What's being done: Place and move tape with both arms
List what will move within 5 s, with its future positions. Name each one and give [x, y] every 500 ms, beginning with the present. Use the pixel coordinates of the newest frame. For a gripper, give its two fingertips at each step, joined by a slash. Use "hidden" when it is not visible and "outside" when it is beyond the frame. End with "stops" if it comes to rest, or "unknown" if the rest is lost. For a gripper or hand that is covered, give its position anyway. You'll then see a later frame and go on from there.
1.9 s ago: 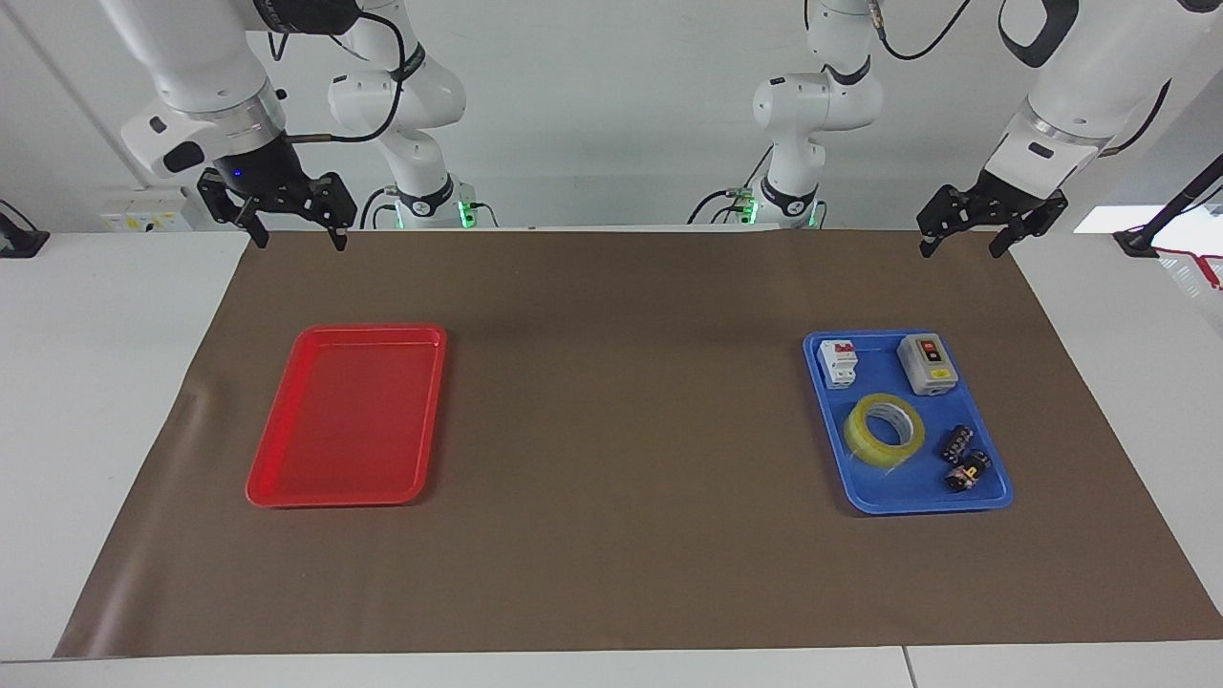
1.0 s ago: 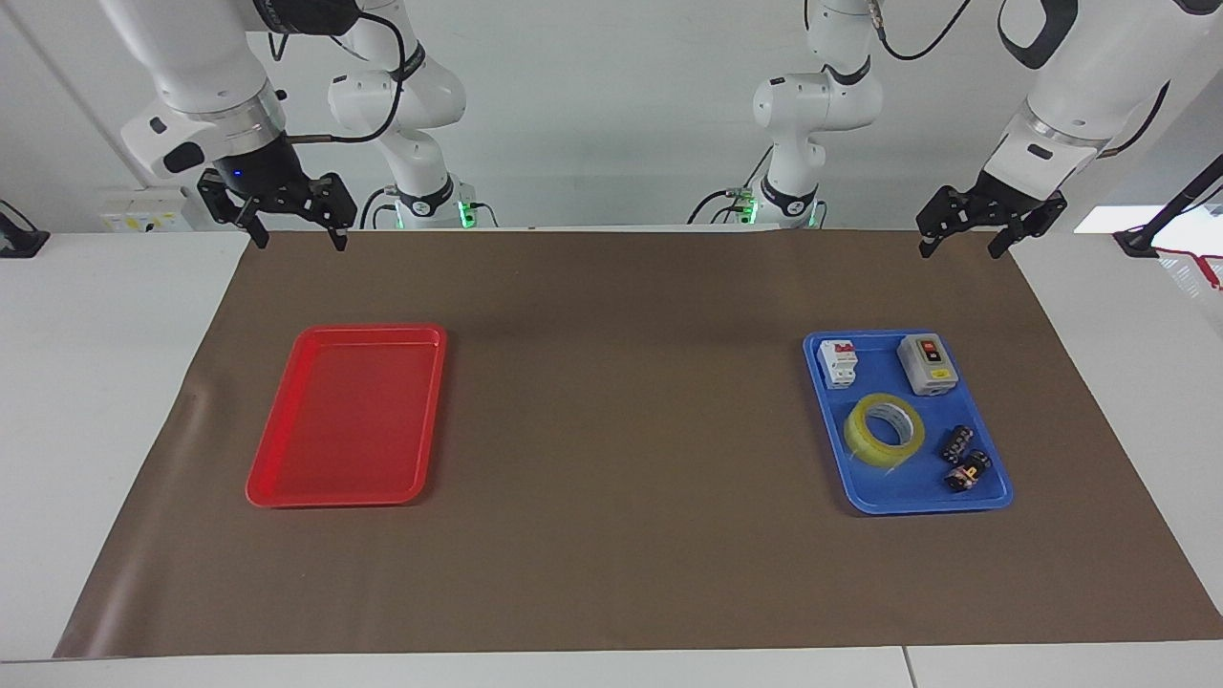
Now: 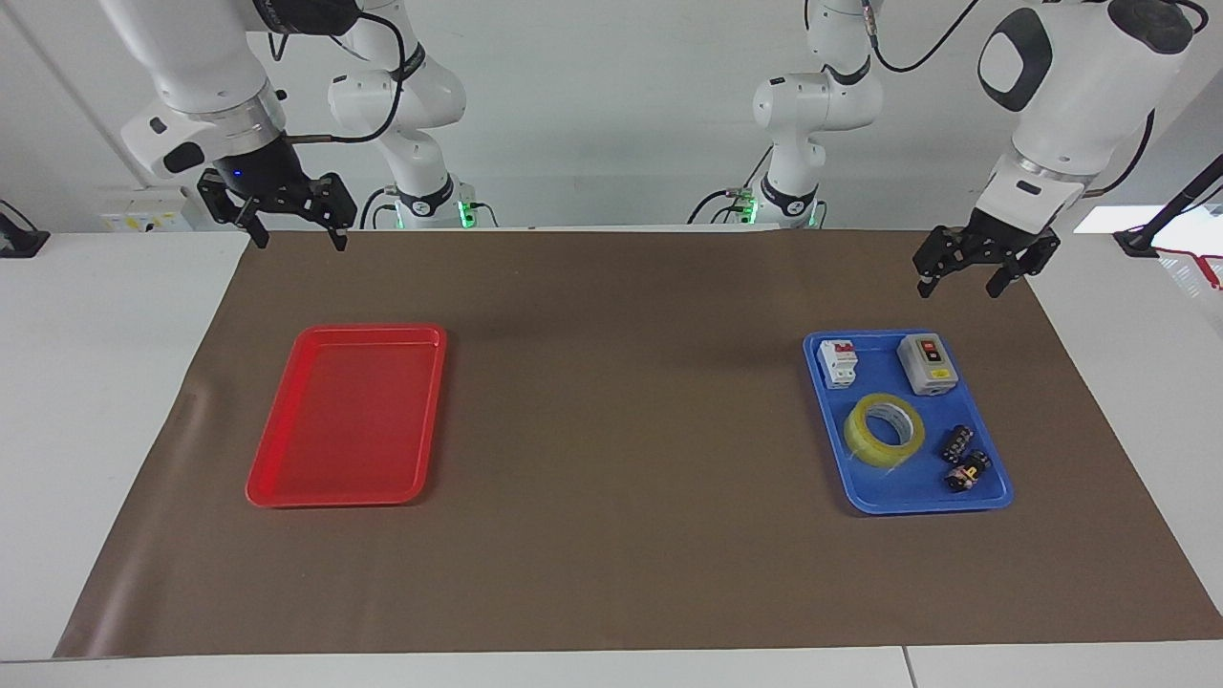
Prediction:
yellow tape roll: [883, 430] [883, 430] [883, 430] [883, 430] [884, 430] [892, 408] [801, 391] [681, 386] [639, 393] stops
robot's left gripper: [931, 290]/[995, 289] [917, 361]/[975, 358] [906, 405]/[958, 401] [903, 421]/[947, 415] [904, 433]/[928, 429] [915, 410]/[926, 408] [839, 393]/[850, 391] [695, 387]/[707, 384] [656, 397]/[667, 394] [642, 403]/[669, 396] [683, 385]/[734, 371]

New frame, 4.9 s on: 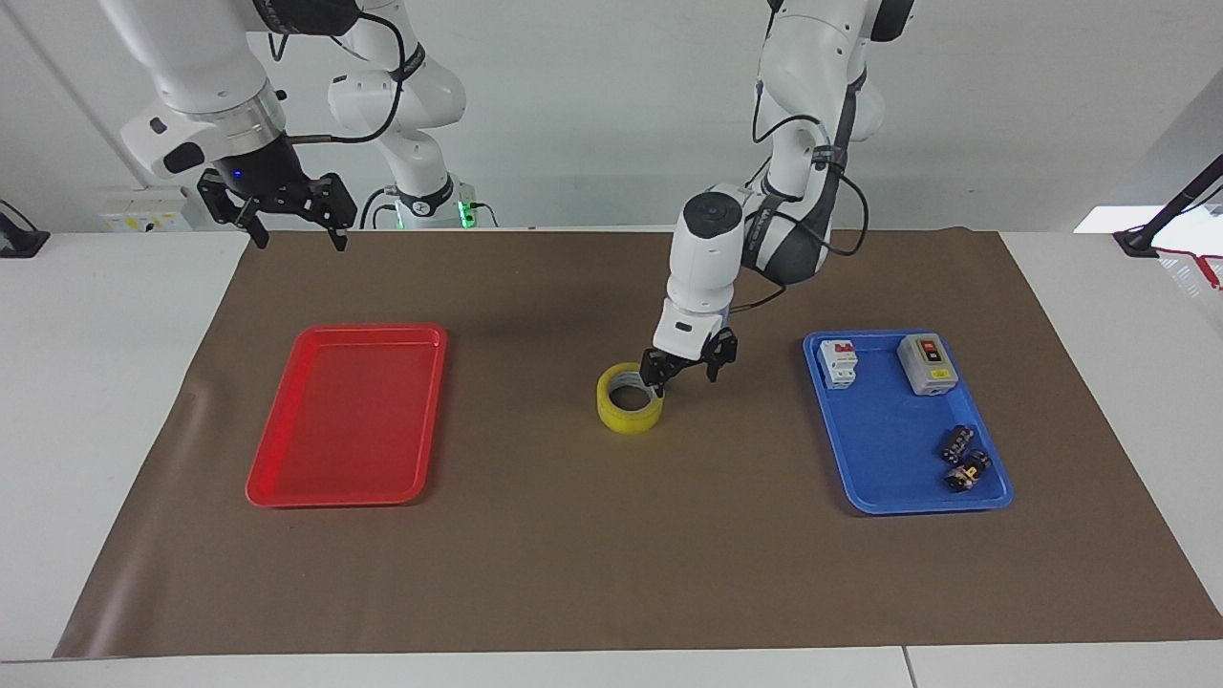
yellow tape roll: [631, 398] [631, 398] [631, 398] [631, 398] [631, 398] [631, 398] [631, 398] [628, 396] [620, 396] [552, 402] [433, 406]
robot's left gripper: [663, 393]/[711, 379] [786, 364]/[841, 353] [886, 309]/[946, 306] [923, 268]/[986, 266] stops
robot's right gripper: [265, 241]/[338, 244] [273, 243]/[345, 244] [379, 278]/[449, 269] [525, 361]/[583, 349] [577, 394]/[628, 382] [572, 408]/[622, 395] [573, 410]/[618, 398] [585, 411]/[615, 403] [594, 411]/[605, 408] [530, 418]/[544, 416] [371, 427]/[386, 423]

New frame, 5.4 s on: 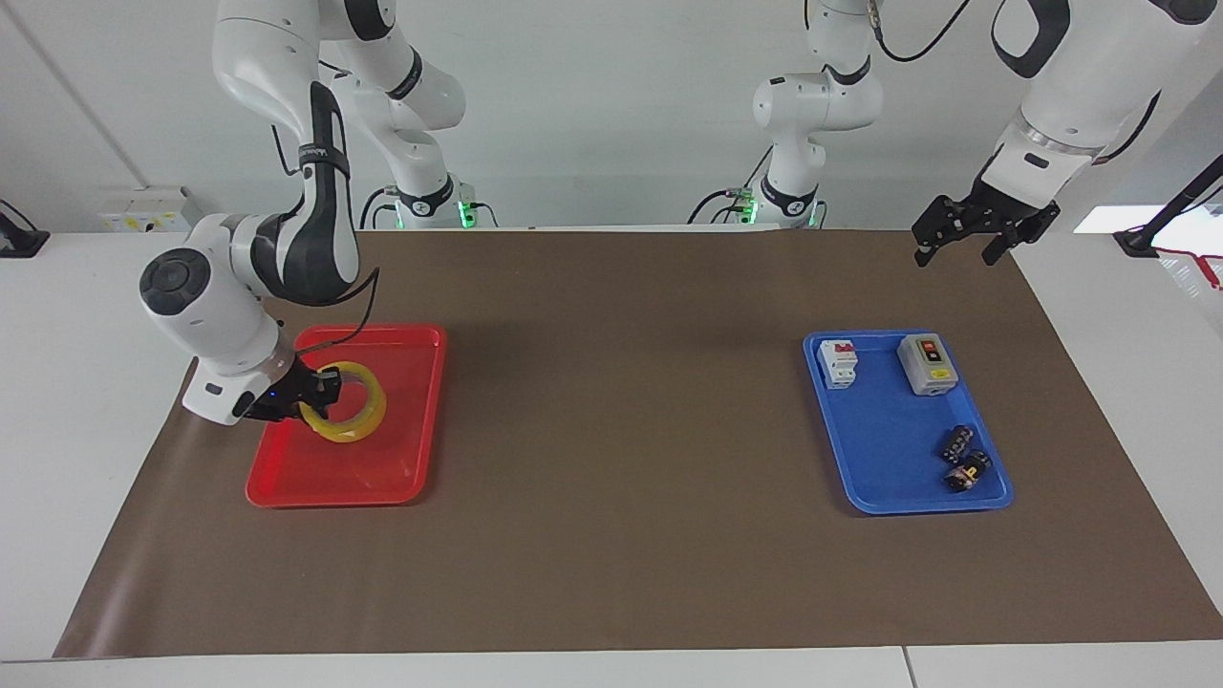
robot's right gripper: [309, 420]/[323, 415] [330, 416]/[343, 411] [334, 415]/[347, 410] [324, 414]/[350, 405] [298, 406]/[359, 394] [327, 348]/[391, 349] [271, 261]/[341, 265] [280, 242]/[350, 249] [284, 235]/[356, 241] [274, 232]/[347, 236] [273, 233]/[346, 237]

